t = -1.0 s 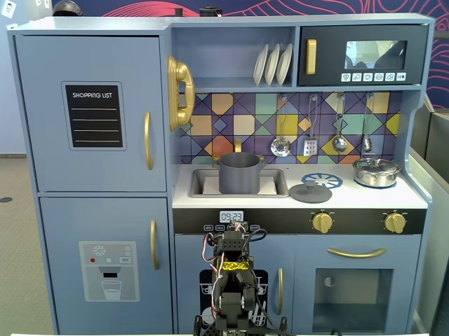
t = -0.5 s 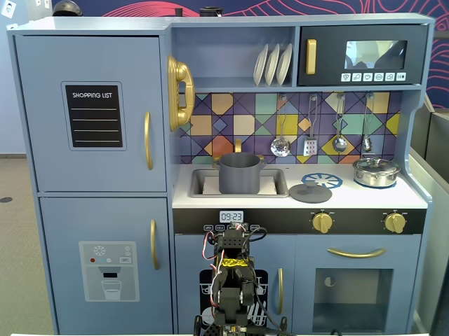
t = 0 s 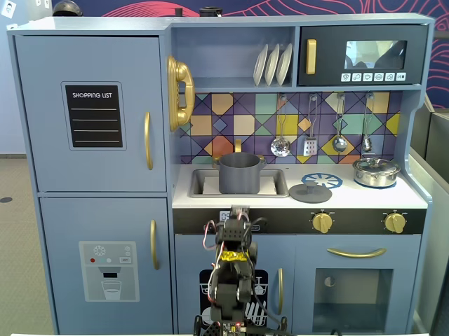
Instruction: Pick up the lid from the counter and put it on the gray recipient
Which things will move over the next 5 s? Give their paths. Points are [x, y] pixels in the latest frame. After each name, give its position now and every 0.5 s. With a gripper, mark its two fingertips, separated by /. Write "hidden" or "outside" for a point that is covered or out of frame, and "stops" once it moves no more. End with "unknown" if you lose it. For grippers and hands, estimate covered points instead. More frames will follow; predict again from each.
gray pot lid: [310, 192] [310, 192] [310, 192] [310, 192] [310, 192] [310, 192] [310, 189] [309, 182] [292, 173] [263, 163] [240, 155]
black robot gripper: [239, 234]/[245, 234] [275, 204]/[283, 201] [296, 191]/[309, 188] [303, 190]/[318, 190] [306, 188]/[321, 190] [308, 186]/[324, 190] [308, 181]/[322, 185] [306, 174]/[318, 176] [289, 166]/[298, 167] [260, 156]/[268, 156] [236, 148]/[244, 148]

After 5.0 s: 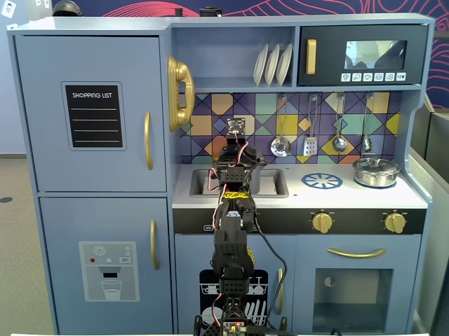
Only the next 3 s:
black robot gripper: [236, 148]/[244, 148] [236, 150]/[245, 150] [235, 151]/[248, 151] [234, 152]/[250, 152] [232, 168]/[244, 168] [234, 221]/[241, 221] [235, 245]/[240, 245]

